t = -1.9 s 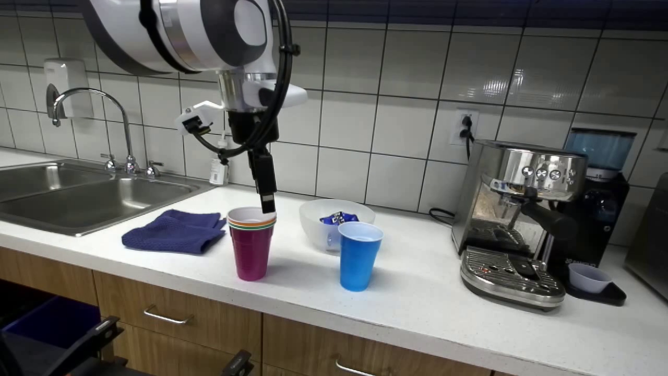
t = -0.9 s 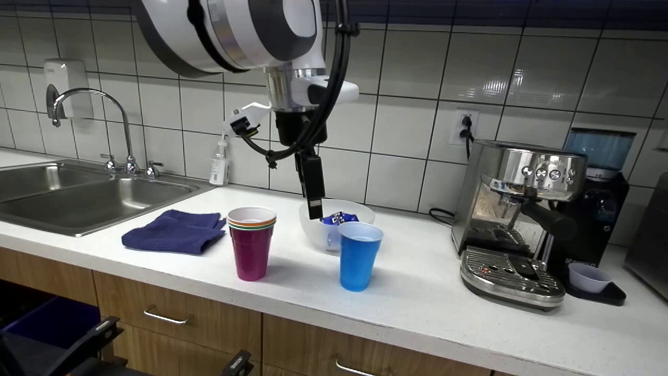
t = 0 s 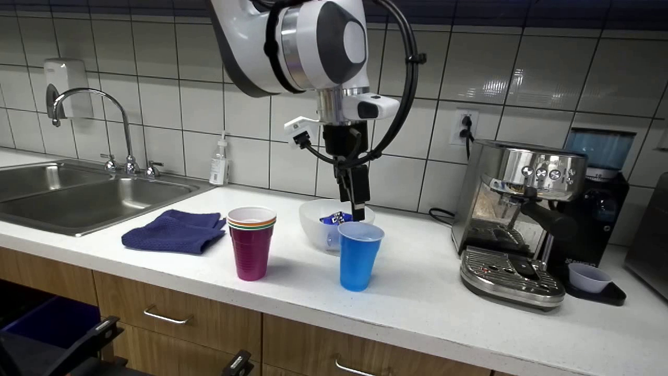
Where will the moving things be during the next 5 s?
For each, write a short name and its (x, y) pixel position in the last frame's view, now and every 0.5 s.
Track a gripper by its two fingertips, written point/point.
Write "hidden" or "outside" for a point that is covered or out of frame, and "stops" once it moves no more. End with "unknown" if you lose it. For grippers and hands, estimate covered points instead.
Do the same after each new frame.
blue plastic cup: (359, 256) (359, 256) (359, 256) (359, 256) (360, 256) (361, 250) (361, 234) (357, 213) (348, 198) (334, 184) (316, 169)
gripper: (359, 220)/(344, 203) (360, 229)/(344, 213) (361, 237)/(346, 221) (358, 242)/(349, 231) (356, 238)/(356, 237) (359, 235)/(358, 234) (357, 218)/(356, 217) (354, 196)/(354, 195) (344, 181)/(343, 181) (332, 165)/(331, 164) (314, 148)/(313, 148)

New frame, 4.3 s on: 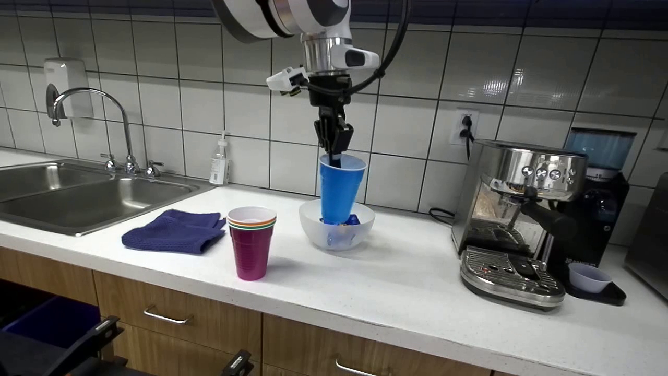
blue plastic cup: (340, 189) (322, 174) (304, 160) (280, 154) (259, 156) (250, 167) (247, 176) (249, 179) (251, 183) (251, 191) (252, 199)
gripper: (335, 171)/(335, 171) (322, 152)/(321, 152) (298, 143)/(297, 143) (272, 139)/(271, 139) (250, 139)/(249, 139) (240, 151)/(239, 151) (237, 159)/(235, 159) (238, 161)/(237, 161) (241, 164)/(240, 164) (242, 172)/(241, 172) (244, 181)/(243, 181)

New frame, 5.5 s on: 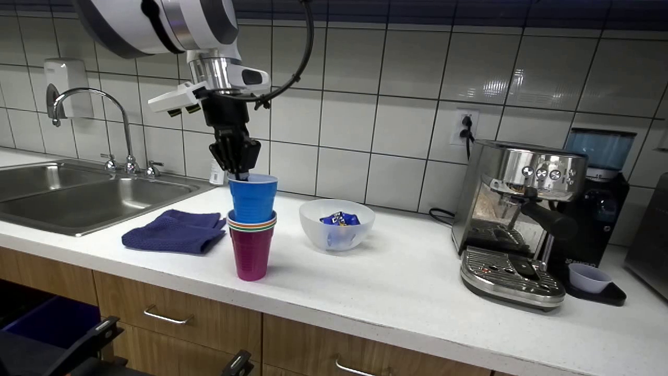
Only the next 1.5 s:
blue plastic cup: (253, 208) (252, 236) stops
gripper: (244, 191)/(243, 191) (250, 193)/(234, 192) (256, 187)/(228, 185) (258, 181)/(231, 179)

